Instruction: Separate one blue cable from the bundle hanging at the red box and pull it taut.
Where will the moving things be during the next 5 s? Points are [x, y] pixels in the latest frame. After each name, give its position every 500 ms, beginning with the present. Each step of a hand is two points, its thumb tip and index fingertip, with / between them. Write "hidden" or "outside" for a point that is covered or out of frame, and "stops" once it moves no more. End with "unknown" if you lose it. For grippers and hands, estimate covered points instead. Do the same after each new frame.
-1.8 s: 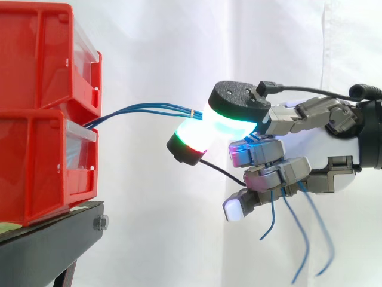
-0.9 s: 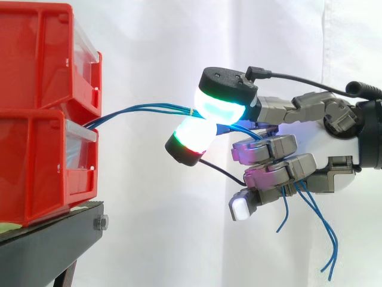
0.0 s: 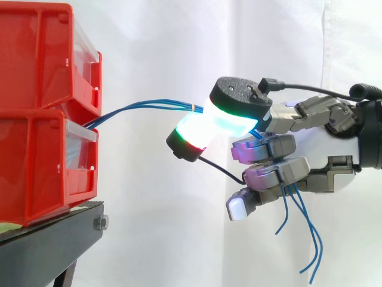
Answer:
five-fingered robot hand: [213, 121]/[191, 130] [205, 108]/[190, 132] [205, 108]/[192, 133] [209, 110]/[191, 129] [209, 108]/[190, 128] [204, 104]/[192, 129] [205, 104]/[193, 130] [209, 110]/[188, 129] [210, 107]/[185, 139] [206, 108]/[189, 140] [204, 102]/[187, 135]

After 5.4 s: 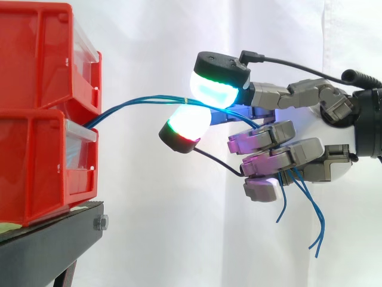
plain blue cable: [232, 113] [232, 116] [233, 120] [233, 121] [233, 120] [234, 118] stops
plain blue cable: [233, 115] [234, 119] [235, 122] [235, 124] [235, 122] stops
five-fingered robot hand: [199, 95]/[183, 123] [199, 93]/[182, 121] [198, 91]/[180, 120] [198, 97]/[181, 121] [200, 98]/[182, 119] [202, 98]/[183, 118] [204, 98]/[184, 117] [206, 110]/[185, 116] [207, 121]/[185, 115] [208, 124]/[186, 115] [205, 97]/[186, 115]

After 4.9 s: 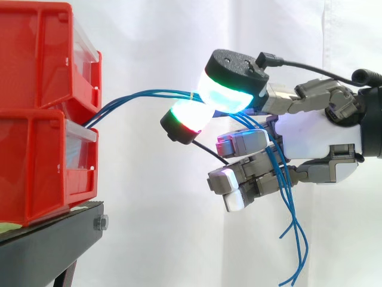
blue cable with yellow marker: [212, 103] [209, 105] [209, 106] [211, 107] [218, 120] stops
plain blue cable: [236, 118] [236, 117] [230, 115] [233, 114] [236, 127] [238, 125] [236, 124] [232, 126] stops
plain blue cable: [238, 120] [236, 120] [233, 119] [234, 116] [238, 130] stops
five-fingered robot hand: [207, 98]/[186, 115] [201, 91]/[187, 116] [201, 91]/[186, 119] [202, 90]/[184, 124] [206, 113]/[189, 136] [210, 112]/[188, 131] [206, 105]/[189, 130] [207, 109]/[191, 130] [212, 121]/[191, 128] [210, 113]/[191, 127] [206, 106]/[191, 129]

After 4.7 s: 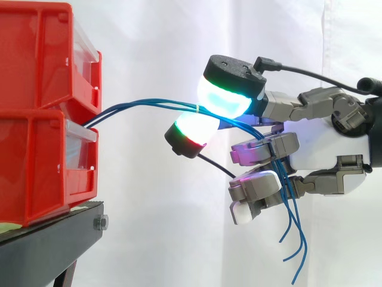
five-fingered robot hand: [207, 103]/[191, 128] [206, 108]/[190, 129] [207, 112]/[190, 129] [211, 127]/[190, 128] [214, 142]/[190, 128] [211, 132]/[190, 128] [208, 121]/[189, 129] [209, 122]/[189, 128] [211, 123]/[189, 127] [208, 105]/[189, 126] [208, 101]/[188, 126]

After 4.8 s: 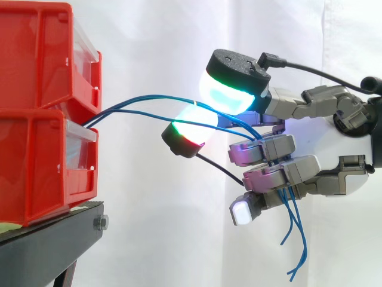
blue cable with yellow marker: [218, 113] [218, 114] [219, 115] [220, 116] [220, 117] [220, 118] [222, 123] stops
plain blue cable: [235, 121] [233, 121] [232, 122] [231, 122] [231, 123] [232, 124] [233, 128] [236, 136] [236, 136] [235, 135] [234, 124]
plain blue cable: [240, 134] [240, 134] [240, 134] [240, 133] [240, 134] [240, 134] [244, 139] [246, 143] [246, 142] [246, 141] [243, 127]
five-fingered robot hand: [208, 99]/[188, 126] [207, 104]/[188, 127] [207, 108]/[188, 128] [206, 111]/[188, 129] [205, 108]/[188, 129] [204, 105]/[189, 129] [206, 109]/[190, 134] [212, 133]/[191, 134] [210, 124]/[192, 133] [207, 106]/[192, 133] [205, 108]/[194, 135]

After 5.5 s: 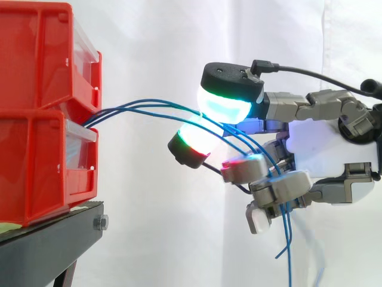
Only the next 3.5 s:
blue cable with yellow marker: [221, 126] [227, 136] [229, 142] [240, 170] [240, 179] stops
plain blue cable: [239, 138] [163, 179] [162, 167] [151, 184] [149, 187] stops
plain blue cable: [244, 153] [161, 185] [160, 191] [145, 200] stops
five-fingered robot hand: [207, 110]/[194, 136] [212, 123]/[199, 148] [215, 129]/[202, 154] [233, 160]/[218, 187] [237, 171]/[223, 199] [237, 173]/[224, 202] stops

